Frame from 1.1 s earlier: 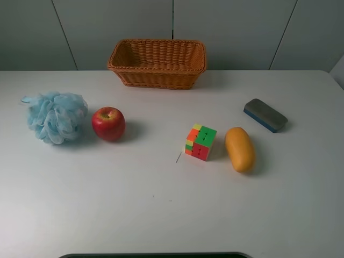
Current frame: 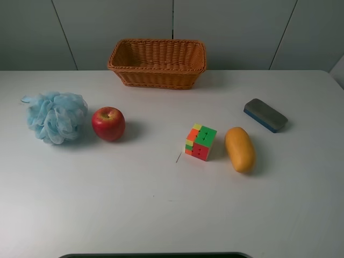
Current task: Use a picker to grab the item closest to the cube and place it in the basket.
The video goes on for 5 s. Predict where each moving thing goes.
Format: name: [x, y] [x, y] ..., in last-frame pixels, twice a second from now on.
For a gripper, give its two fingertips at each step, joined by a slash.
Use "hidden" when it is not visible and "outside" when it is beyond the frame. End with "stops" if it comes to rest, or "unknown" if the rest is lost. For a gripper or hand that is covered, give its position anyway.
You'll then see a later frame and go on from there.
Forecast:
yellow-orange mango: [240, 149] [240, 149] [240, 149] [240, 149] [242, 149] [220, 91] [199, 33] [176, 28] [160, 52] [155, 64] [161, 66]
black robot gripper: outside outside [238, 146]/[275, 139] [227, 156]/[261, 150] [231, 161]/[257, 154] [208, 101]/[235, 95] [185, 42]/[213, 36] [165, 37]/[190, 33] [152, 57]/[176, 53] [150, 52]/[181, 47] [157, 30]/[190, 19]

